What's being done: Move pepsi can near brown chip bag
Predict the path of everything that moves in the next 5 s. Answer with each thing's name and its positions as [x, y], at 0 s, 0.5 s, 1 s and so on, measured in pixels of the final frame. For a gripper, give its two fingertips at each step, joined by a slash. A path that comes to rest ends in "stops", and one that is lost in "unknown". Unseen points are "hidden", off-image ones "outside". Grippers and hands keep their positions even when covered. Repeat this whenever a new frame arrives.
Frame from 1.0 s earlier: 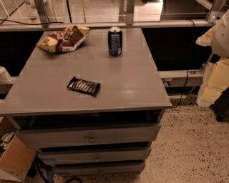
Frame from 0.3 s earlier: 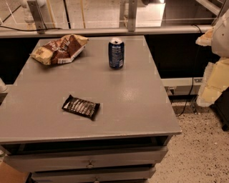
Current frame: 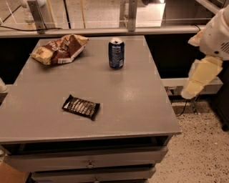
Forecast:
blue pepsi can: [116, 54] [116, 54] [116, 54] [116, 54] [116, 54] [116, 54] [116, 54] [116, 54] [117, 50] [117, 46] [116, 43]
robot gripper with yellow fingers: [185, 96]/[189, 42] [163, 85]/[175, 44] [151, 79]/[167, 45] [145, 76]/[161, 46] [138, 73]/[155, 46] [131, 70]/[149, 45] [124, 67]/[142, 44] [115, 65]/[130, 46] [112, 59]/[123, 46] [112, 53]/[121, 43] [111, 51]/[121, 40]

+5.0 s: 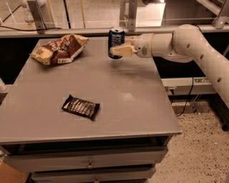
blue pepsi can: [116, 43] [108, 40] [100, 40] [91, 39] [82, 39] [76, 41] [74, 44] [73, 45] stops
brown chip bag: [60, 50] [60, 50] [60, 50] [58, 49] [54, 48] [51, 48] stops
robot gripper with yellow fingers: [111, 51]/[121, 40] [104, 49]/[113, 37] [97, 48]/[104, 36] [88, 47]/[96, 35] [79, 47]/[87, 36] [72, 49]/[80, 38] [70, 51]/[78, 40] [69, 53]/[77, 41] [68, 54]/[78, 41] [71, 59]/[85, 39] [81, 60]/[99, 36]

